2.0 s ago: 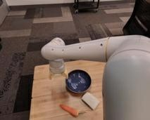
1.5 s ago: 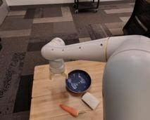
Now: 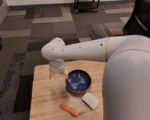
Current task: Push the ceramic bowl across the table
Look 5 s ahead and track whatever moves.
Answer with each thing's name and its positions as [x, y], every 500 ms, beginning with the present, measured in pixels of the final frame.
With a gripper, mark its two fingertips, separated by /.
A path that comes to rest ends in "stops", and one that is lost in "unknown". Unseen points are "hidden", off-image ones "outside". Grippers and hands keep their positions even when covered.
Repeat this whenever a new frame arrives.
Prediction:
robot's right gripper: [52, 79]/[67, 78] [52, 79]/[67, 78] [52, 79]/[67, 78] [52, 79]/[67, 78] [48, 83]/[63, 81] [49, 86]/[64, 85] [49, 86]/[64, 85] [49, 86]/[64, 85] [49, 86]/[64, 85] [49, 86]/[64, 85] [57, 84]/[71, 85]

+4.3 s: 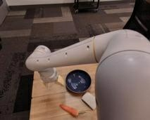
robot's right gripper: [49, 86]/[64, 85] [55, 84]/[70, 84] [56, 84]/[71, 85] [56, 84]/[71, 85] [56, 84]/[71, 85] [56, 84]/[71, 85] [56, 84]/[71, 85] [56, 84]/[71, 85] [57, 85]/[70, 85] [55, 84]/[73, 85] [56, 85]/[74, 87]

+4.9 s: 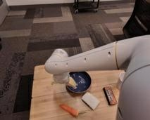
dark blue ceramic bowl: [79, 81] [79, 81] [79, 81] [79, 81] [82, 79] [85, 76] [86, 73] [88, 70] [89, 69] stops
robot's right gripper: [56, 85]/[74, 86] [59, 85]/[76, 87] [63, 84]/[80, 87] [68, 77]/[83, 79] [70, 74]/[84, 75] [72, 71]/[86, 72] [83, 53]/[97, 51] [78, 53]/[92, 53] [74, 64]/[90, 65] [71, 73]/[87, 75] [74, 80]/[91, 83]

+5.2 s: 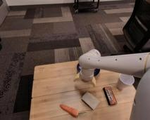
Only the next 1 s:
dark blue ceramic bowl: [89, 69] [89, 69] [90, 63]
robot's right gripper: [76, 82]/[93, 85] [81, 84]/[97, 86] [91, 70]/[106, 71]

